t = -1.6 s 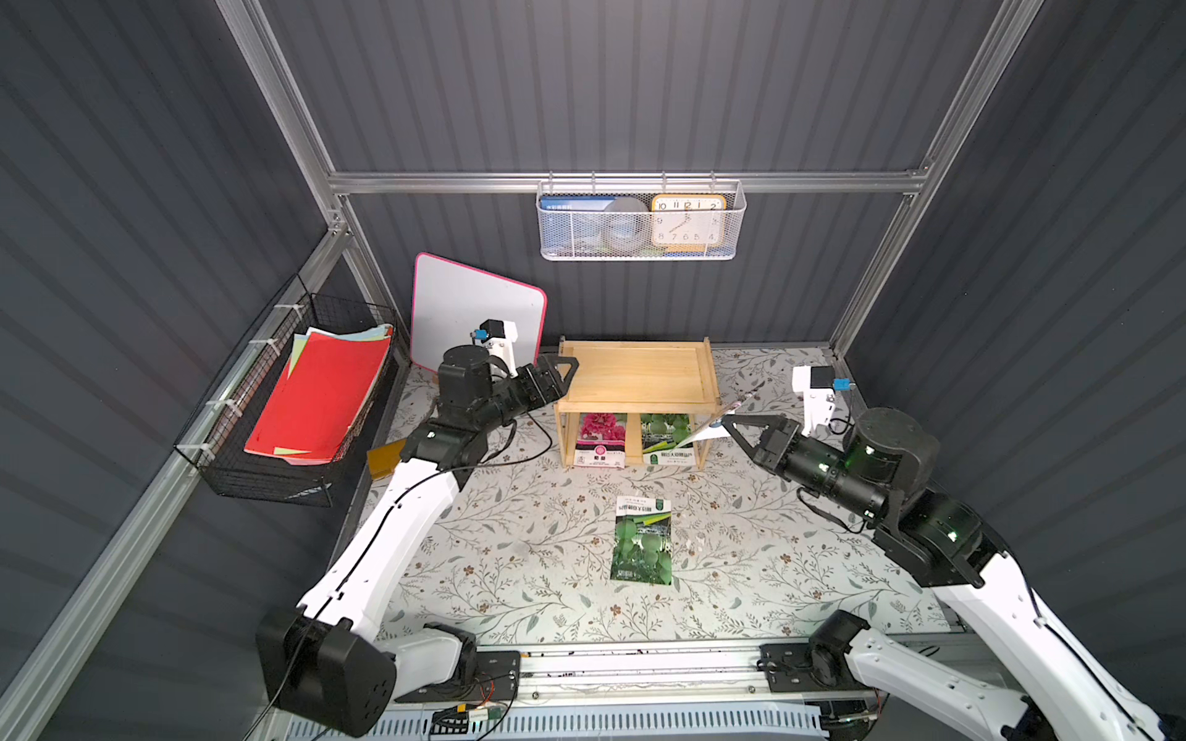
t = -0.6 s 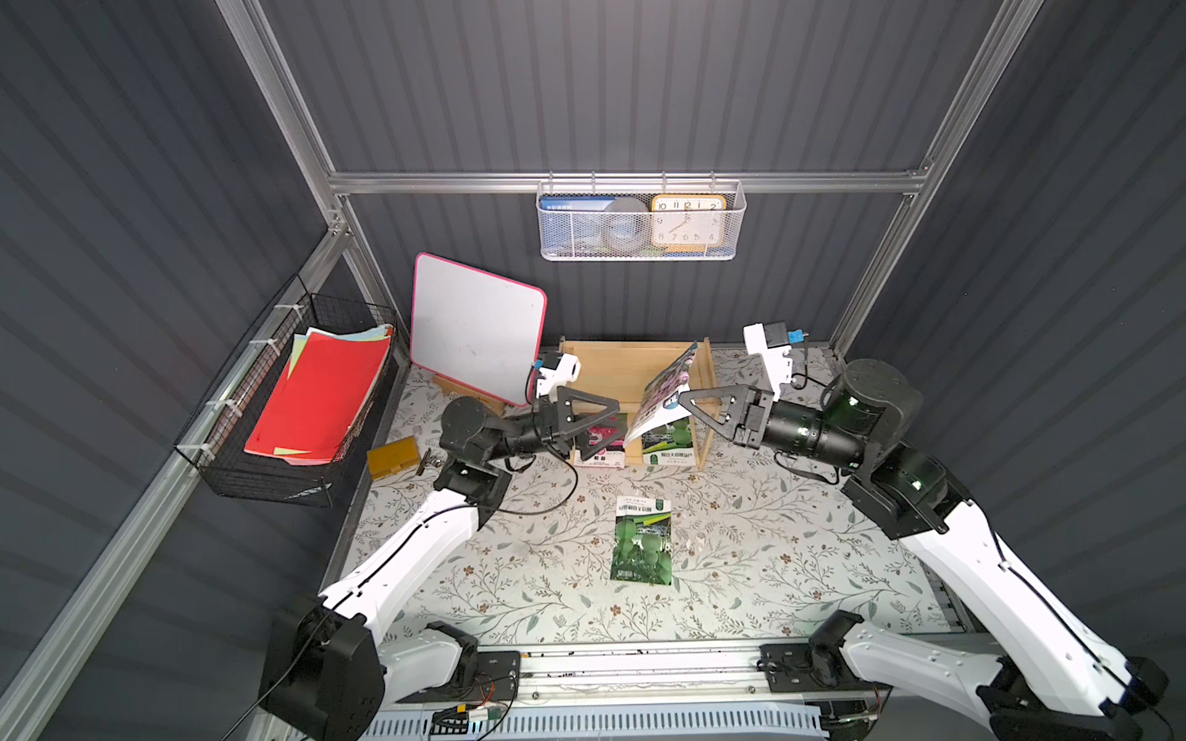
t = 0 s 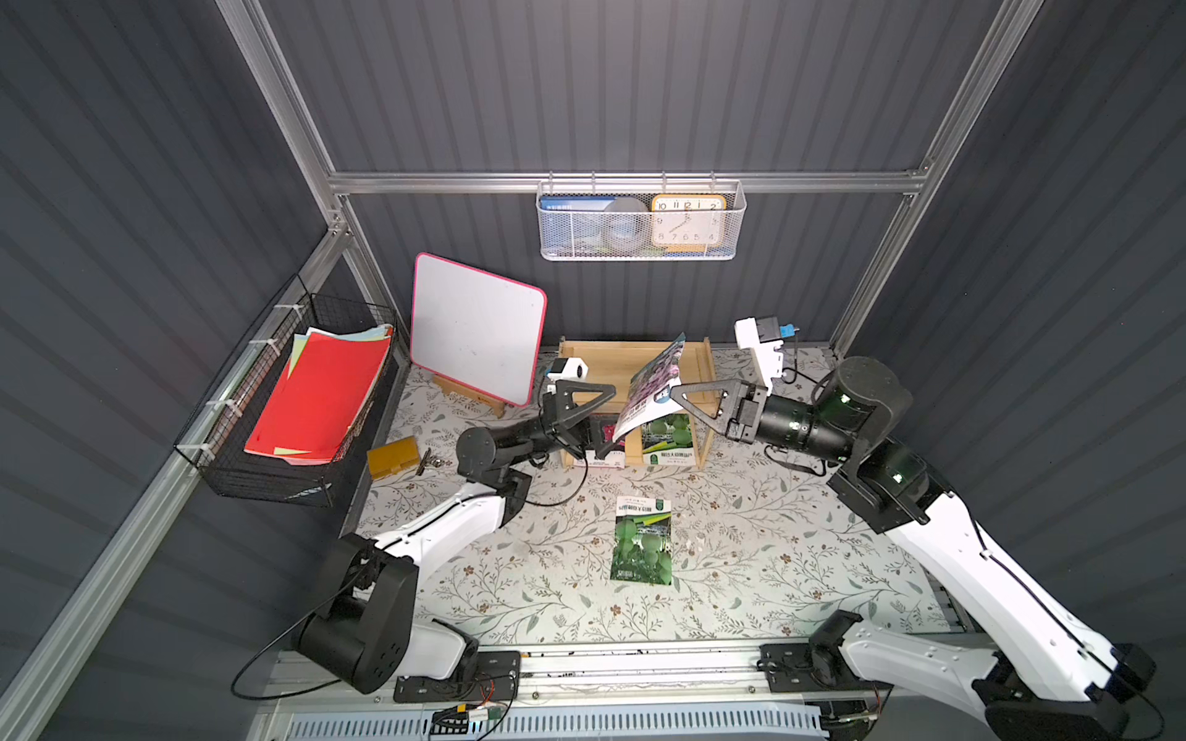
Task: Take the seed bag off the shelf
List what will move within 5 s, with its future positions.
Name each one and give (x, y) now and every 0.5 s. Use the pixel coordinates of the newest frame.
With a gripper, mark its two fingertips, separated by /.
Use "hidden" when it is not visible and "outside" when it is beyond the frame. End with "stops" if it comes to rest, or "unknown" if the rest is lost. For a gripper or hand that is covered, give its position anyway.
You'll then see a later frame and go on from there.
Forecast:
lilac flower seed bag: (650, 389) (649, 394) (647, 399) (636, 396) (633, 394) (625, 405) (608, 493) (591, 524) (584, 529) stops
robot's left gripper: (636, 430)/(618, 408) (635, 419)/(615, 402) (632, 411)/(624, 402) (629, 405)/(625, 400) (631, 405)/(629, 402) (623, 399)/(623, 397) (607, 483)/(609, 481) (589, 524)/(591, 523) (582, 503)/(584, 502) (576, 513)/(583, 510) (552, 515)/(579, 504)
robot's right gripper: (674, 392)/(674, 392) (666, 402)/(666, 402) (680, 419)/(680, 419) (675, 425)/(675, 425) (678, 426)/(680, 425) (717, 434)/(726, 428) (730, 434)/(742, 428) (722, 436)/(733, 430) stops

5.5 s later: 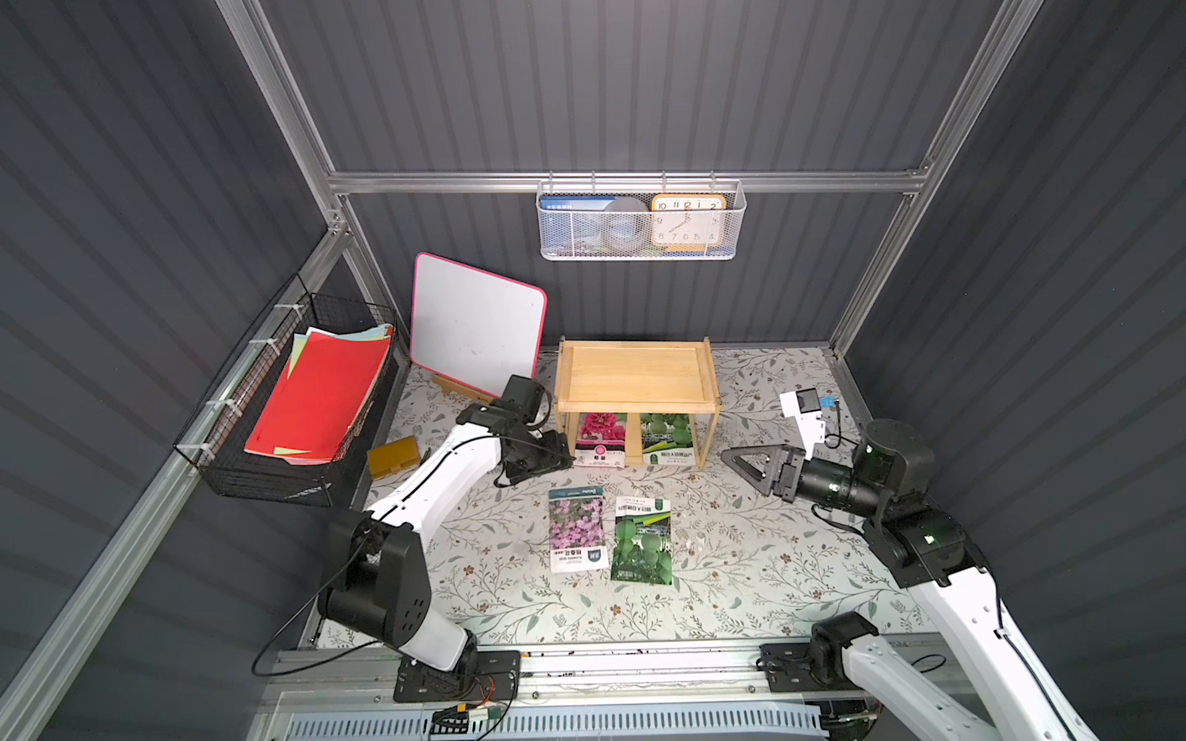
robot's left gripper: (540, 467)/(571, 457) (533, 402)/(572, 383) (522, 387)/(558, 366) (532, 378)/(565, 359) (538, 381)/(571, 363) (539, 384)/(571, 367) stops
robot's right gripper: (721, 456)/(729, 451) (644, 507)/(661, 509) (608, 477)/(623, 484) (599, 462)/(611, 473) (592, 458)/(603, 470) stops

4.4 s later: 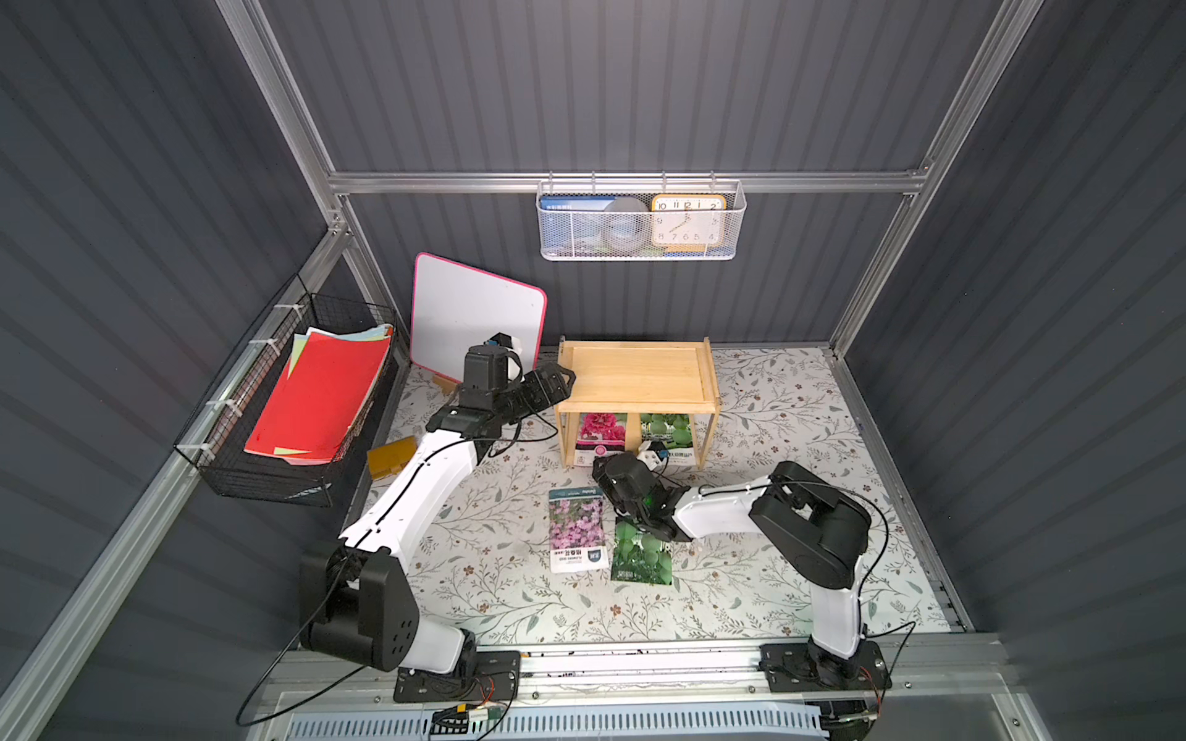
magenta flower seed bag: (600, 437) (600, 437) (600, 437) (600, 436) (600, 434) (604, 437) (611, 443) (623, 454) (646, 476) (679, 505) (709, 528)
robot's left gripper: (538, 389)/(572, 373) (538, 389)/(572, 373) (537, 389)/(571, 373) (536, 390)/(570, 373) (534, 390)/(569, 373) (528, 388)/(563, 371) (520, 384)/(557, 368) (526, 395)/(561, 382) (533, 423)/(564, 408) stops
robot's right gripper: (594, 454)/(603, 467) (596, 453)/(604, 465) (599, 451)/(604, 459) (600, 451)/(601, 453) (599, 450)/(599, 450) (603, 449)/(603, 449) (613, 460)/(613, 460) (622, 459)/(622, 459) (652, 491)/(652, 491) (692, 541)/(693, 541) (711, 552)/(711, 552)

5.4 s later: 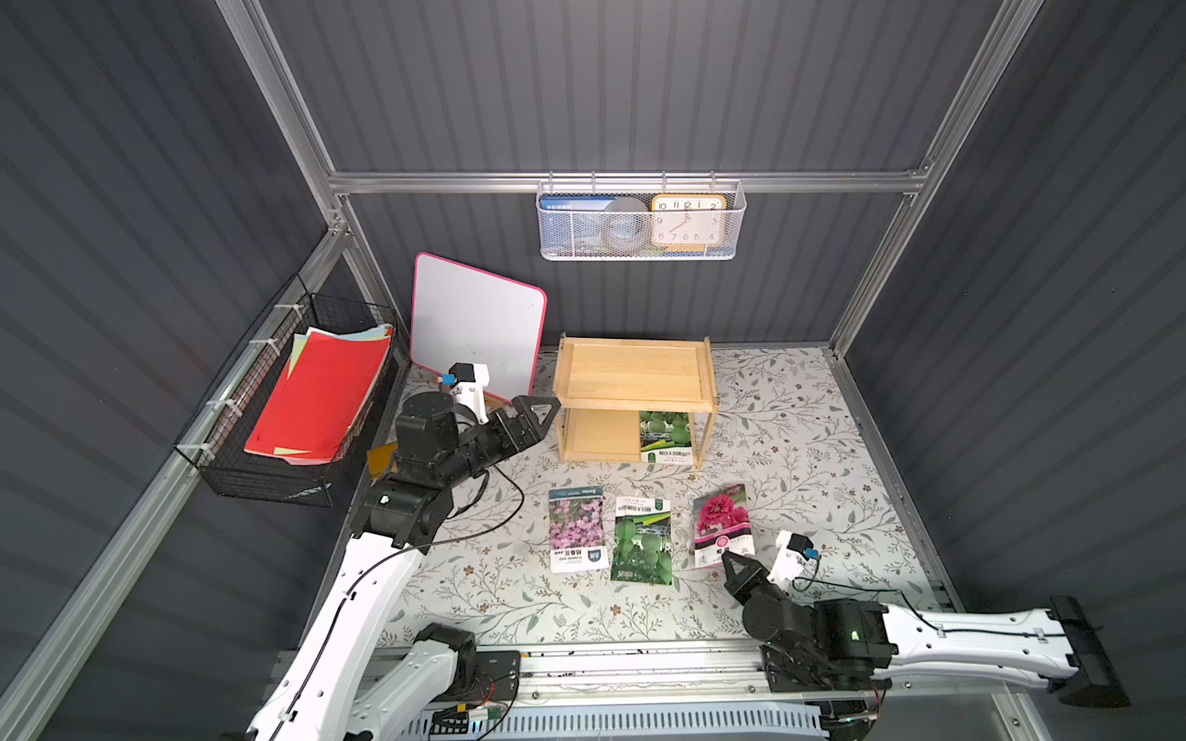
robot's left gripper: (528, 418)/(559, 403) (529, 419)/(560, 403) (530, 422)/(561, 406) (529, 434)/(560, 419) (540, 464)/(567, 446) (615, 480)/(644, 465) (632, 478)/(658, 460) (634, 482)/(659, 463) (610, 458)/(637, 440) (604, 465)/(633, 446) (599, 463)/(629, 445)
robot's right gripper: (719, 553)/(719, 553) (713, 568)/(713, 568) (713, 569)/(719, 577) (708, 564)/(722, 584) (680, 563)/(710, 590) (655, 529)/(688, 549) (670, 505)/(701, 521) (649, 506)/(671, 523) (650, 489)/(661, 511) (650, 466)/(657, 488) (642, 463)/(647, 480)

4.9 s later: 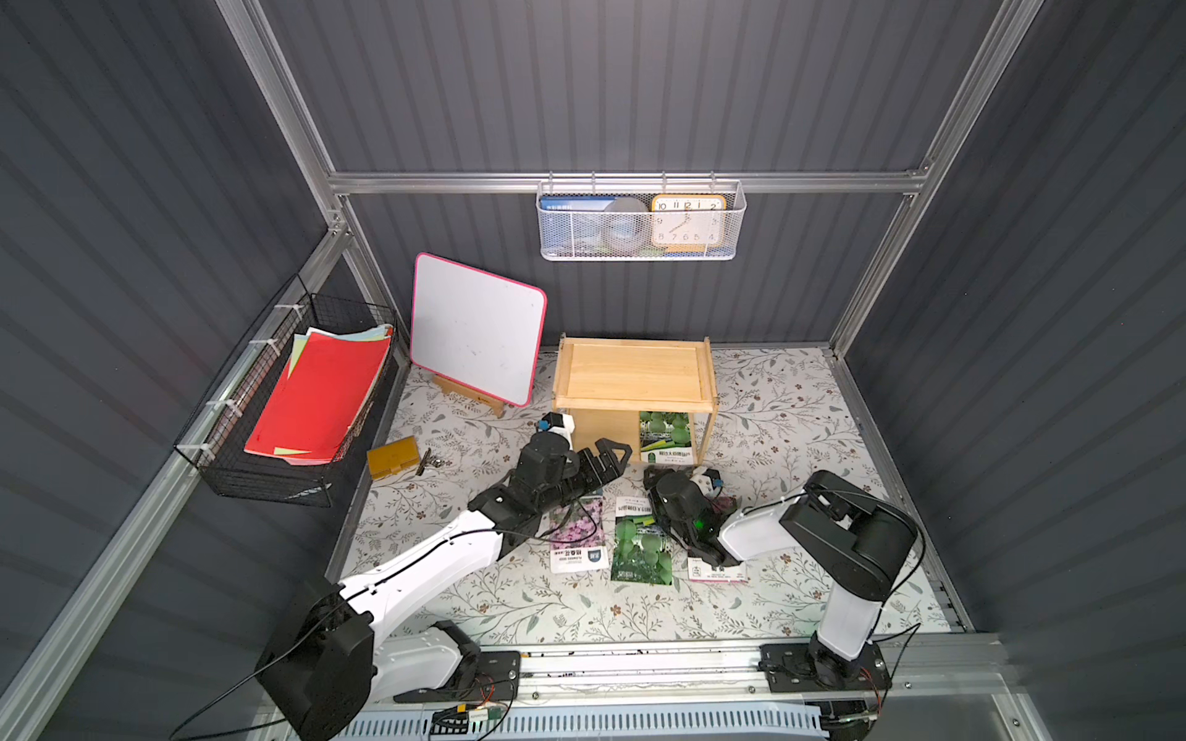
green seed bag: (667, 435) (667, 435) (667, 435) (666, 435) (664, 432) (663, 432) (663, 437) (662, 443) (659, 449) (653, 452) (648, 454)
robot's left gripper: (601, 464)/(631, 446) (596, 465)/(626, 447) (596, 465)/(626, 447) (596, 465)/(626, 447) (595, 467)/(625, 449) (594, 467)/(624, 449) (597, 468)/(627, 451) (610, 481)/(636, 463) (626, 494)/(650, 474) (622, 486)/(640, 461) (616, 465)/(630, 440)
robot's right gripper: (645, 465)/(650, 483) (646, 455)/(651, 471) (650, 450)/(653, 462) (653, 449)/(655, 460) (652, 449)/(654, 455) (654, 448)/(654, 449) (659, 451)/(659, 451) (655, 456)/(655, 456) (653, 461)/(653, 461) (648, 466)/(648, 466) (646, 468)/(646, 468)

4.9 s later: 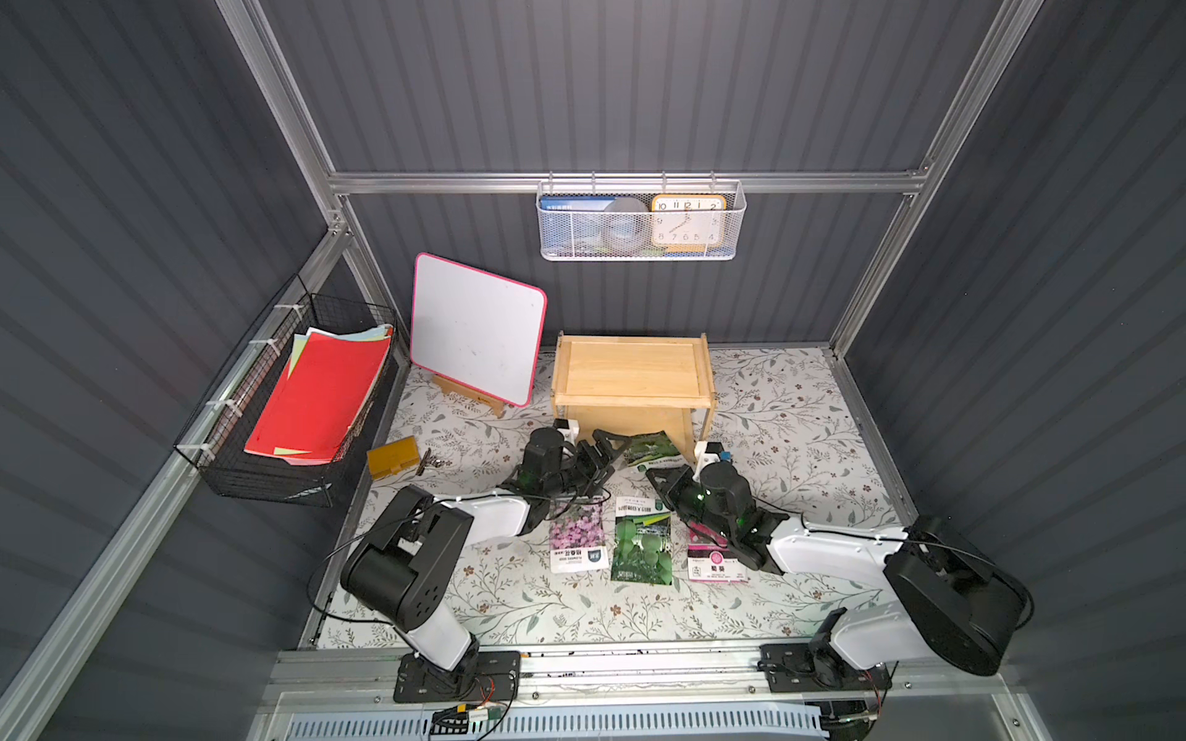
robot's left gripper: (614, 465)/(629, 440) (625, 473)/(635, 449) (628, 464)/(633, 454) (631, 462)/(632, 459) (632, 461)/(632, 461) (639, 444)/(639, 444) (643, 454)/(643, 454) (642, 461)/(642, 461) (638, 462)/(638, 462) (638, 481)/(638, 481) (637, 476)/(637, 476)
robot's right gripper: (647, 467)/(647, 467) (638, 474)/(638, 474) (631, 476)/(631, 476) (631, 475)/(631, 475) (652, 475)/(654, 477) (705, 465)/(716, 486) (684, 477)/(698, 495) (685, 478)/(699, 494) (678, 478)/(691, 491) (665, 462)/(671, 471) (659, 462)/(663, 468)

